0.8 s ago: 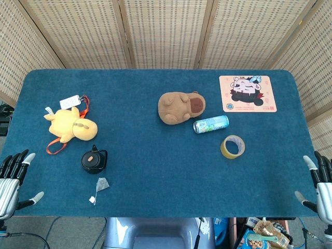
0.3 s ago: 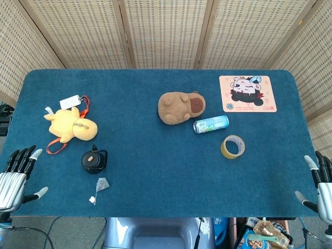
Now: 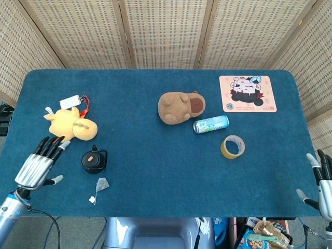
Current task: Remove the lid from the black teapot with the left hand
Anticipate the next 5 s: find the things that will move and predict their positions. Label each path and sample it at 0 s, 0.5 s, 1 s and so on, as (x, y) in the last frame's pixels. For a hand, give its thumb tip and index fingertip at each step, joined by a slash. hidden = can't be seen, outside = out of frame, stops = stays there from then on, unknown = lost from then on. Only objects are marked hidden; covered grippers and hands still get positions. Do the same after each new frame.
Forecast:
black teapot: (94, 161) (94, 161) (94, 161) (102, 162) (107, 162) stops
black teapot lid with brown knob: (91, 159) (91, 159) (91, 159) (98, 161) (104, 162) (105, 162) (105, 162) (105, 162) (105, 162) (105, 162) (101, 160)
left robot hand: (62, 177)/(69, 142) (68, 168)/(79, 136) (76, 162)/(89, 133) (90, 169)/(106, 142) (100, 174)/(117, 146) (101, 170)/(113, 151) (98, 165)/(106, 155) (98, 164)/(106, 156) (101, 163)/(107, 158) (104, 163)/(107, 160) (100, 161)/(103, 157)
right robot hand: (298, 190)/(308, 155) (296, 190)/(306, 154) (295, 190)/(305, 154) (296, 189)/(306, 154) (297, 189)/(307, 153) (297, 189)/(308, 153) (299, 188)/(310, 152) (301, 188)/(312, 152) stops

